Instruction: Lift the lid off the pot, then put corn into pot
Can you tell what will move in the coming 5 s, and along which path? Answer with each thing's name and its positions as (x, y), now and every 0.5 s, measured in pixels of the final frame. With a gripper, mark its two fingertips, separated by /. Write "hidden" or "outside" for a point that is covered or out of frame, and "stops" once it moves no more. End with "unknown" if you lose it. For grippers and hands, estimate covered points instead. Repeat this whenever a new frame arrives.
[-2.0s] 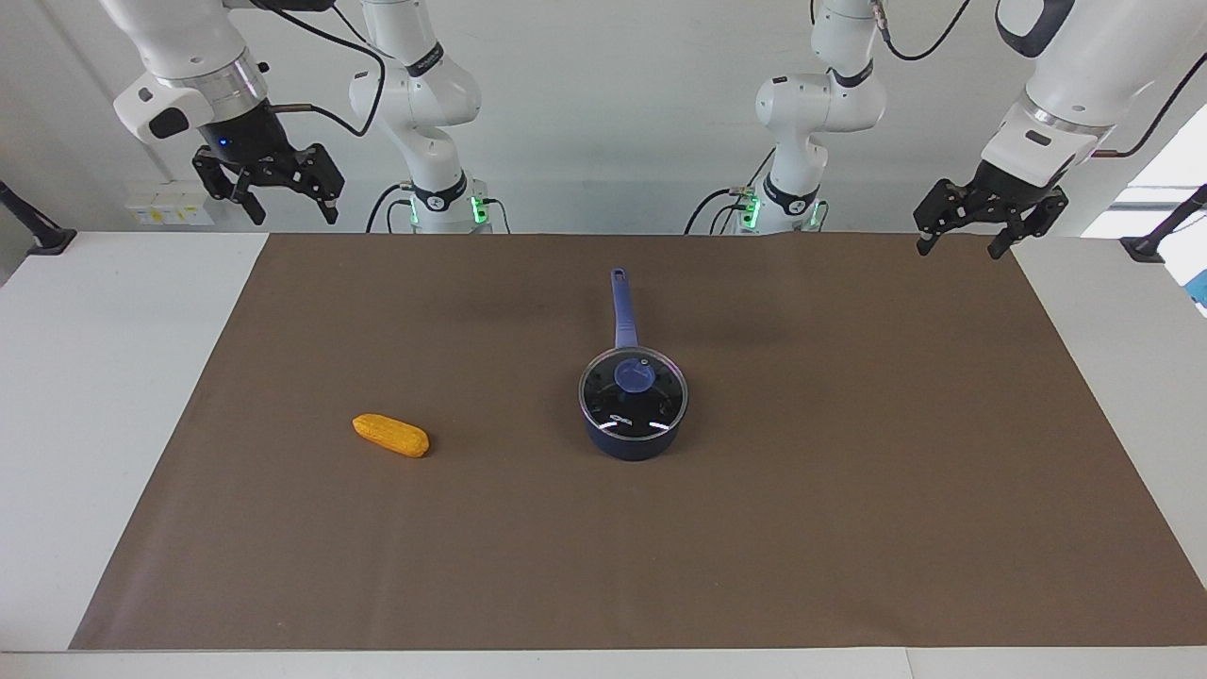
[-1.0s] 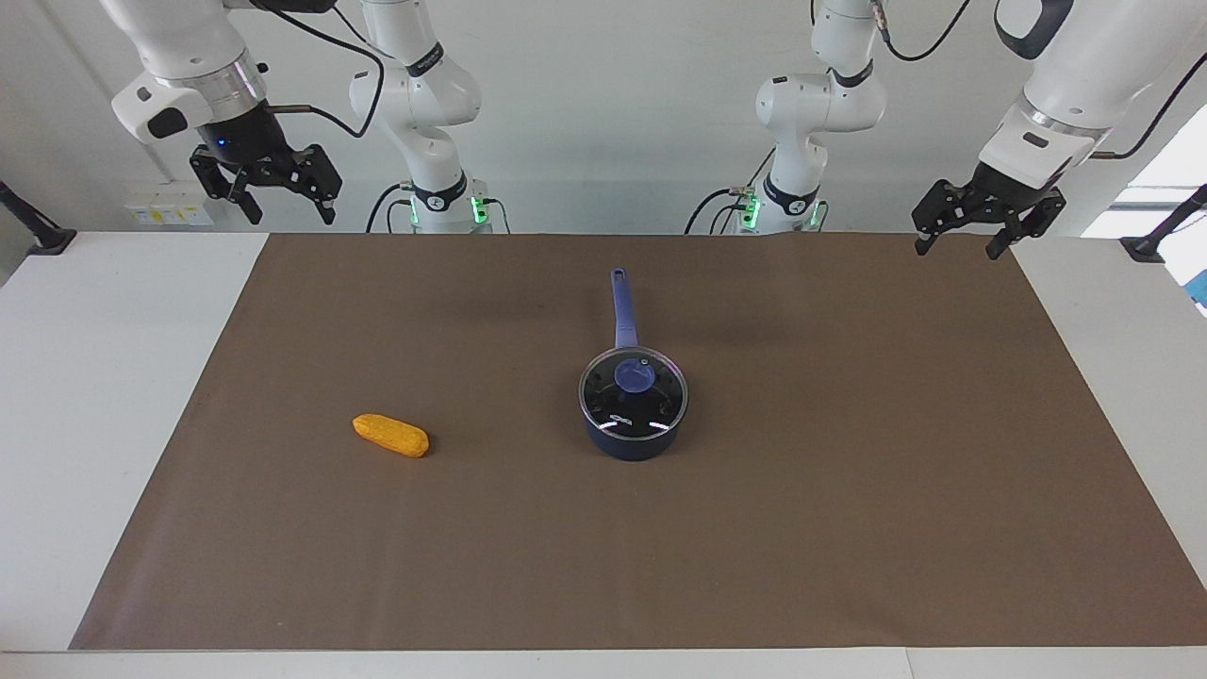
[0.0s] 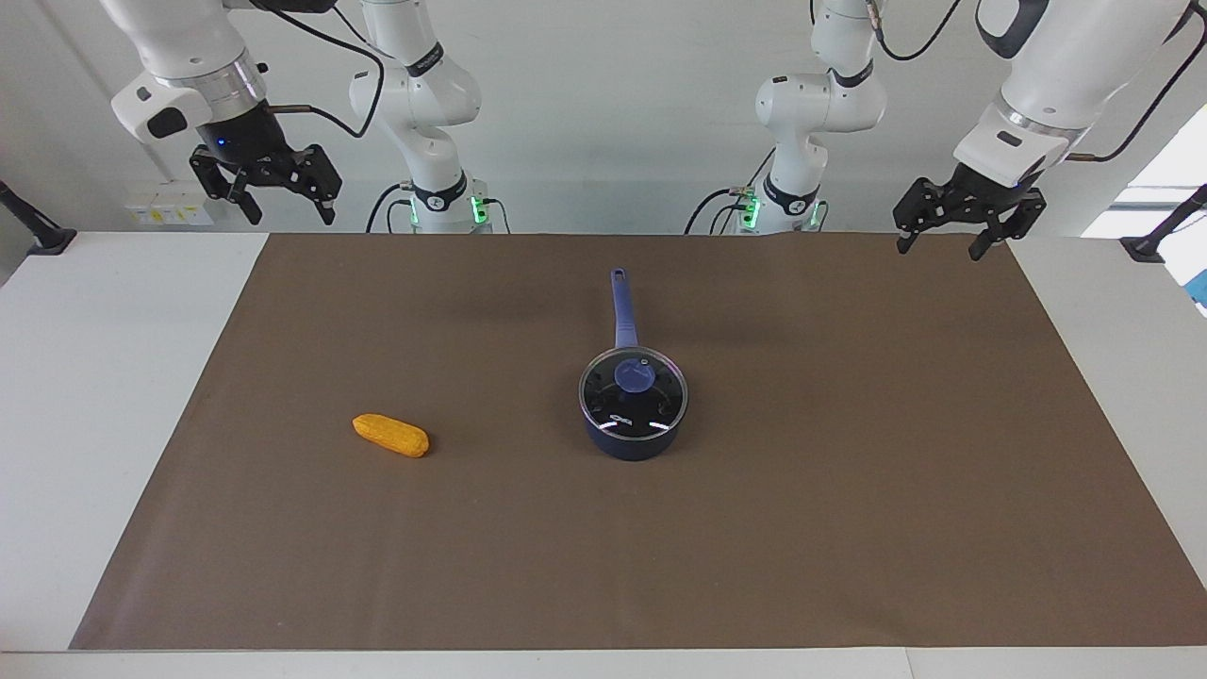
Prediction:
robot's left gripper: (906, 248)/(974, 253) (837, 255)/(905, 263) (782, 281)/(847, 287) (716, 314)/(779, 318) (655, 354)/(713, 354) (627, 376)/(685, 374) (603, 374)/(659, 372) (610, 380)/(666, 377) stops

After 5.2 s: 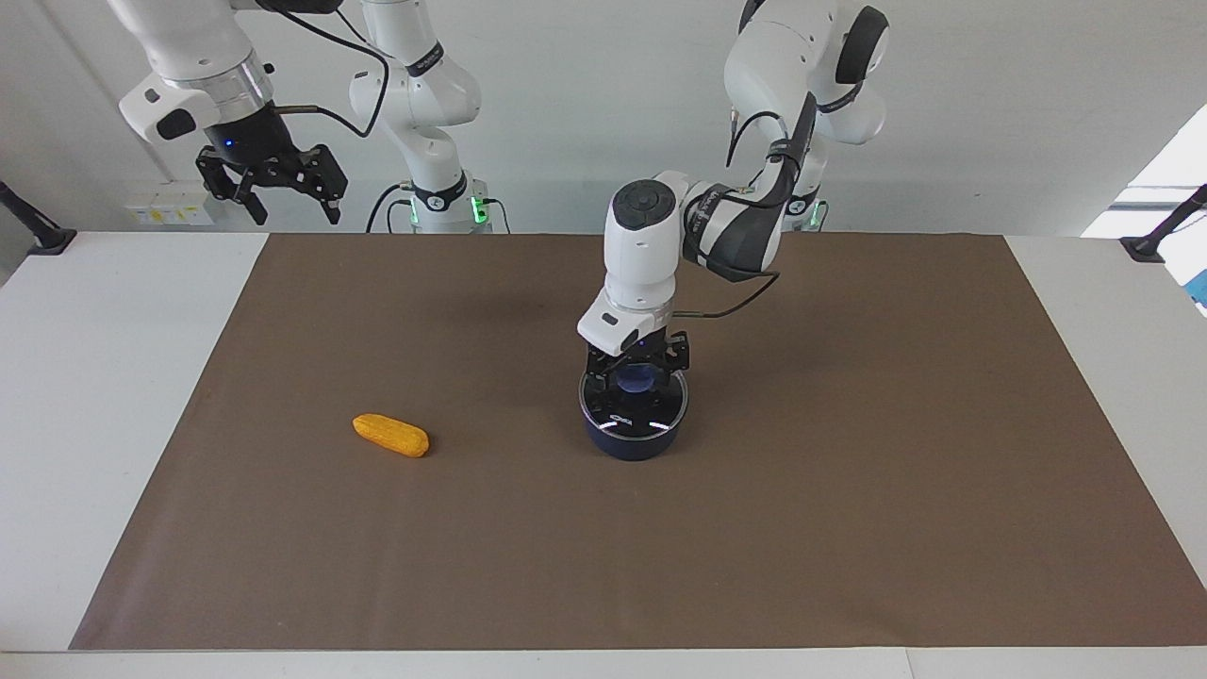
glass lid with blue knob: (634, 390) (634, 390) (634, 390) (634, 390) (634, 385) (642, 375) (681, 378) (752, 394) (825, 401) (870, 393) (881, 397)
robot's left gripper: (612, 387)/(660, 383) (616, 388)/(655, 385) (616, 388)/(655, 385) (618, 386)/(656, 384) (624, 378)/(659, 376) (629, 367)/(665, 364) (672, 371)/(709, 365) (749, 395)/(785, 387) (821, 402)/(856, 398) (866, 390)/(901, 389) (873, 392)/(911, 393)
robot's right gripper: (266, 221)/(334, 220) (268, 224)/(336, 222) (267, 225)/(335, 223) (272, 241)/(341, 237) (280, 285)/(348, 276) (291, 376)/(357, 359) (347, 450)/(393, 411) (371, 463)/(399, 417) (386, 460)/(409, 418) (383, 453)/(397, 434) (366, 426)/(389, 412)

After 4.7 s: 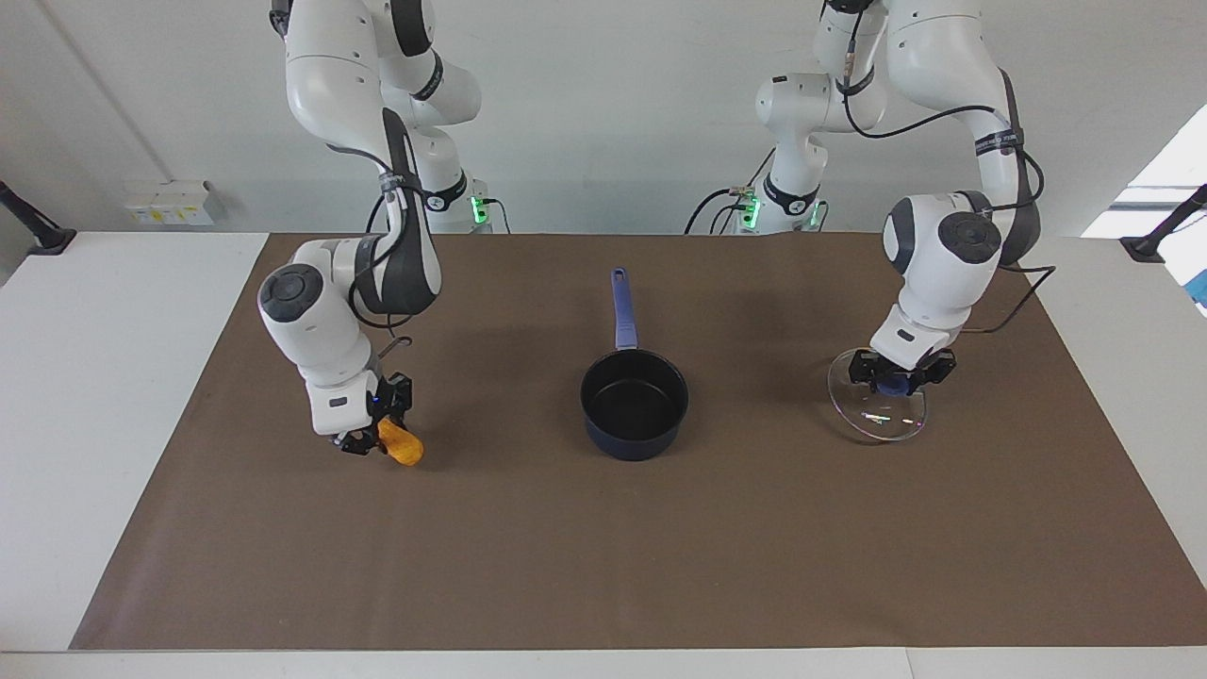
yellow corn cob: (392, 436) (376, 405) (411, 376) (513, 358) (616, 373) (641, 397) (638, 403) (636, 407) (639, 407) stops
robot's left gripper: (873, 392)/(907, 391) (872, 389)/(924, 390) (885, 387)/(942, 386) (904, 350)/(963, 350) (919, 291)/(982, 295) (932, 244)/(998, 250) stops
robot's right gripper: (382, 450)/(399, 432) (368, 405)/(393, 394) (427, 361)/(454, 356) (512, 348)/(537, 346) (617, 366)/(640, 366) (627, 394)/(650, 395) (626, 400)/(649, 401) (623, 403)/(647, 403) (627, 403)/(650, 403) (625, 403)/(649, 403) (616, 402)/(657, 402)

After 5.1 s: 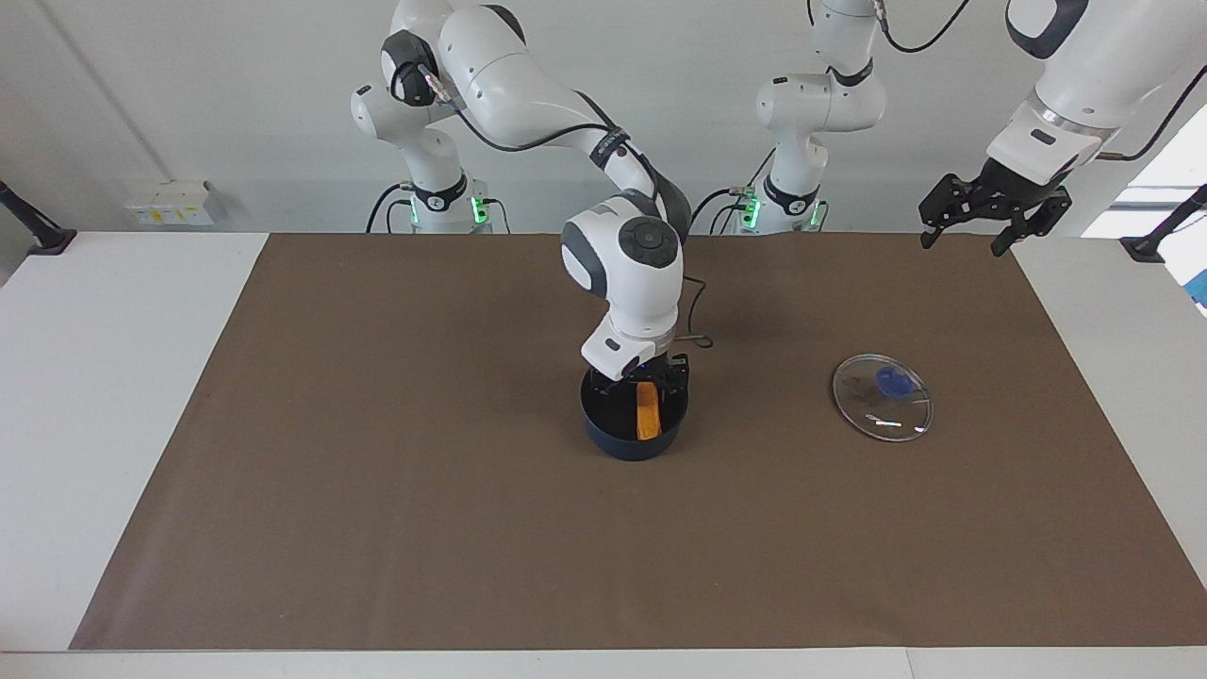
robot's right gripper: (612, 401)/(661, 401) (567, 379)/(628, 379) (449, 317)/(517, 315) (333, 262)/(405, 261) (314, 233)/(383, 232) (315, 231)/(383, 230) (282, 226)/(353, 229) (291, 216)/(361, 217) (291, 216)/(361, 218) (261, 210)/(331, 214) (260, 208)/(330, 212)

